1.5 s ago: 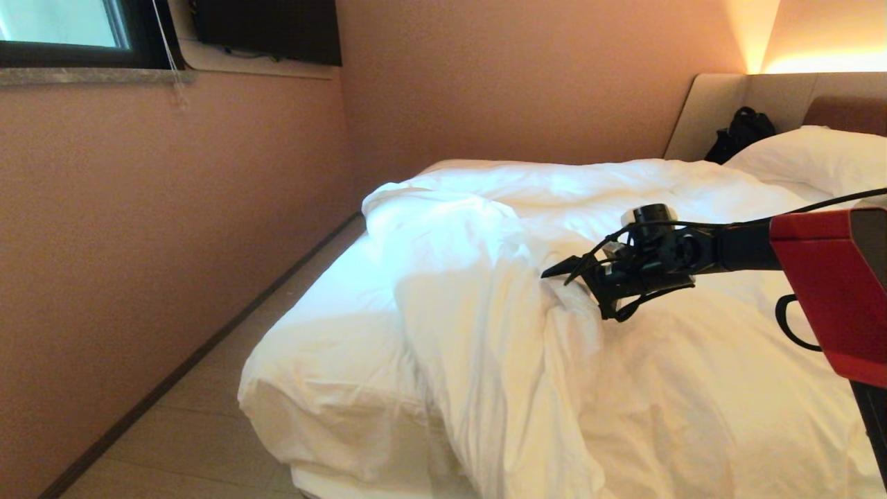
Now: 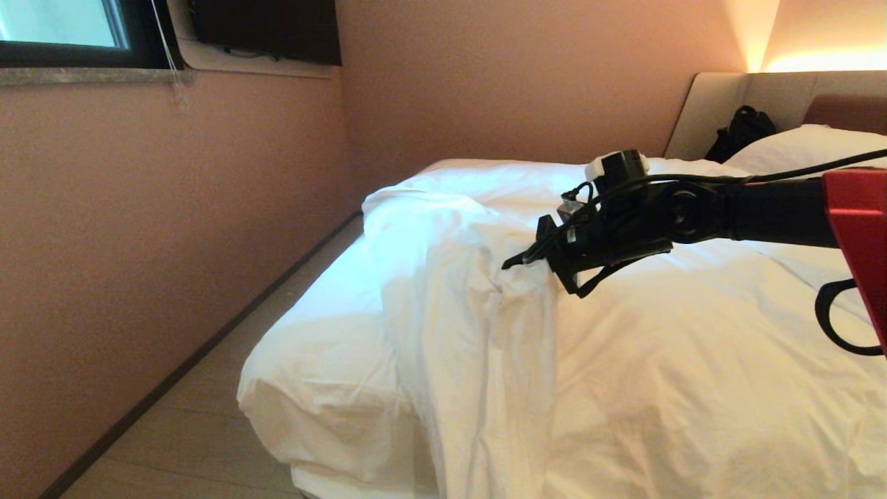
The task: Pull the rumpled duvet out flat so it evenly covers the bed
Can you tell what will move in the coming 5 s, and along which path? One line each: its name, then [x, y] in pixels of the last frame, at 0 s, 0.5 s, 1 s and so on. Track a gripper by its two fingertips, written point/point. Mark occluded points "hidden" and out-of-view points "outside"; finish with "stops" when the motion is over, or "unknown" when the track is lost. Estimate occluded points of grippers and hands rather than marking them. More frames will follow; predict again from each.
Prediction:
white duvet: [633, 323] [627, 325] [621, 326] [615, 328] stops
robot's right gripper: [494, 266]/[495, 267] [449, 292]/[450, 293] [413, 323]/[414, 324] [385, 370]/[387, 370] [367, 385]/[397, 393] [360, 363]/[419, 380] [424, 334]/[495, 354] [482, 277]/[518, 293] [479, 271]/[479, 271] [456, 260]/[456, 260] [430, 249]/[460, 263]

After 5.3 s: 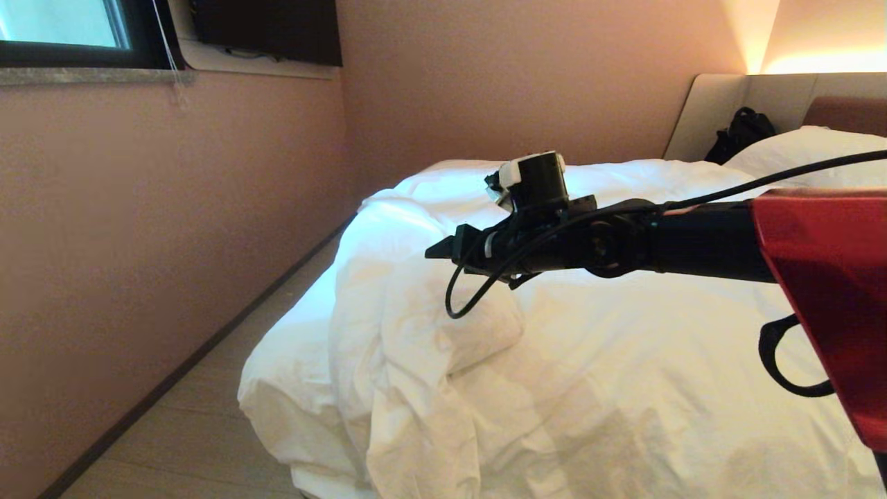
white duvet: [611, 330] [610, 330] [609, 331] [608, 331] [606, 332] [604, 333] [599, 335] [579, 338] [562, 340] stops
robot's right gripper: [418, 250]/[457, 263] [409, 277]/[456, 281] [399, 309]/[448, 305] [411, 335]/[442, 330] [426, 318]/[427, 318] [405, 281]/[405, 281] [336, 298]/[336, 298] [261, 349]/[261, 349] [193, 418]/[194, 417] [157, 472]/[157, 472] [155, 487]/[168, 479]

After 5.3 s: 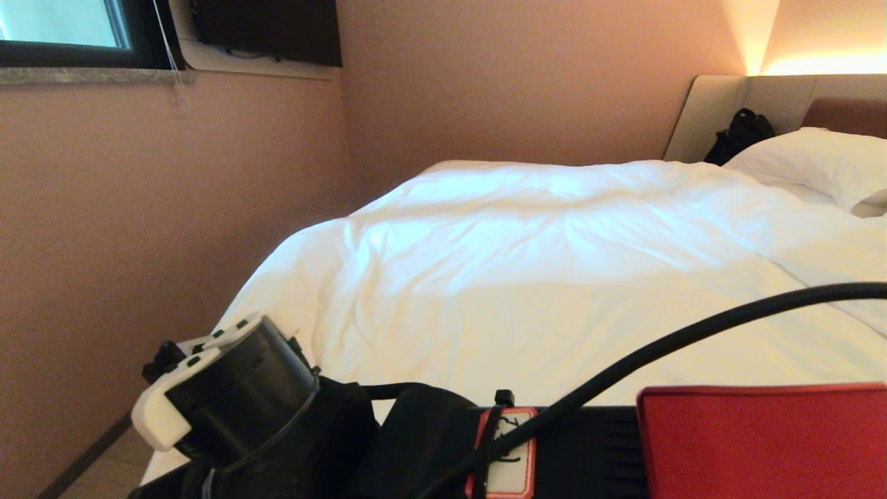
robot's right gripper: outside/[191, 465] [99, 460]/[217, 409] [233, 291]/[290, 287] [415, 251]/[415, 251] [605, 300]/[606, 300] [764, 366]/[764, 366] outside outside outside outside outside

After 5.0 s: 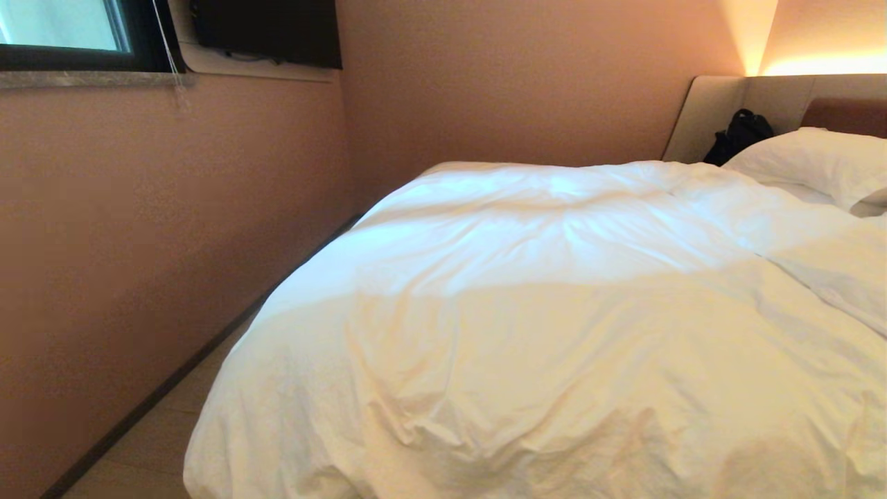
robot's left gripper: outside outside outside outside outside outside outside outside [107, 464]/[109, 462] [201, 416]/[203, 414] [219, 433]/[221, 432]

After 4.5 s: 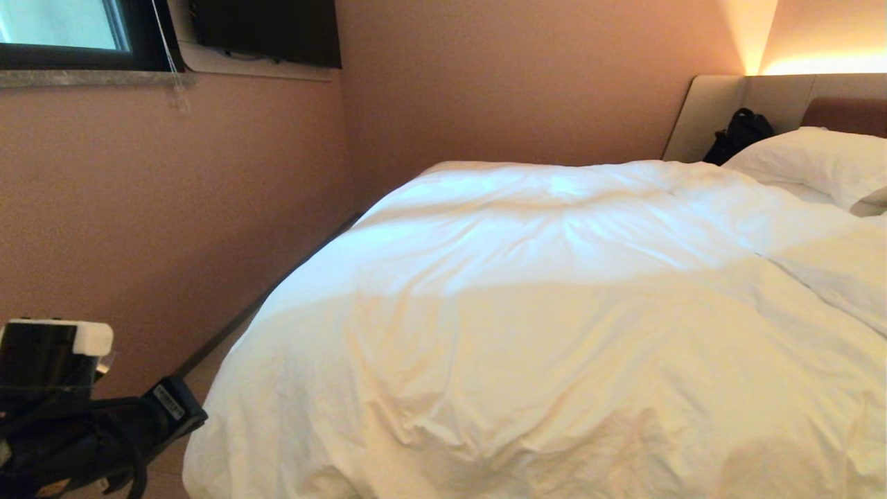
robot's left gripper: [197, 418]/[199, 417] [221, 431]/[223, 430] [194, 434]/[196, 433] [211, 434]/[212, 434] [220, 434]/[221, 434] [231, 420]/[232, 420] [234, 412]/[236, 412] [238, 408]/[239, 408] [213, 411]/[241, 412] [211, 410]/[243, 423] [216, 406]/[250, 421]

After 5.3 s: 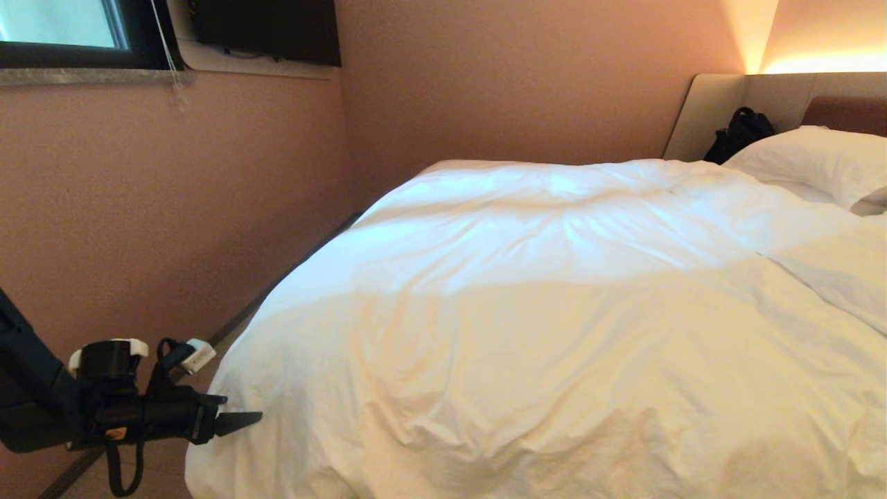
robot's left gripper: [222, 400]/[257, 416] [228, 400]/[264, 416] [236, 399]/[264, 412] [249, 402]/[250, 402] [250, 399]/[251, 400] [256, 385]/[257, 385] [258, 356]/[259, 356] [269, 316]/[271, 317] [272, 323]/[273, 323] [247, 366]/[248, 366] [216, 391]/[242, 397]

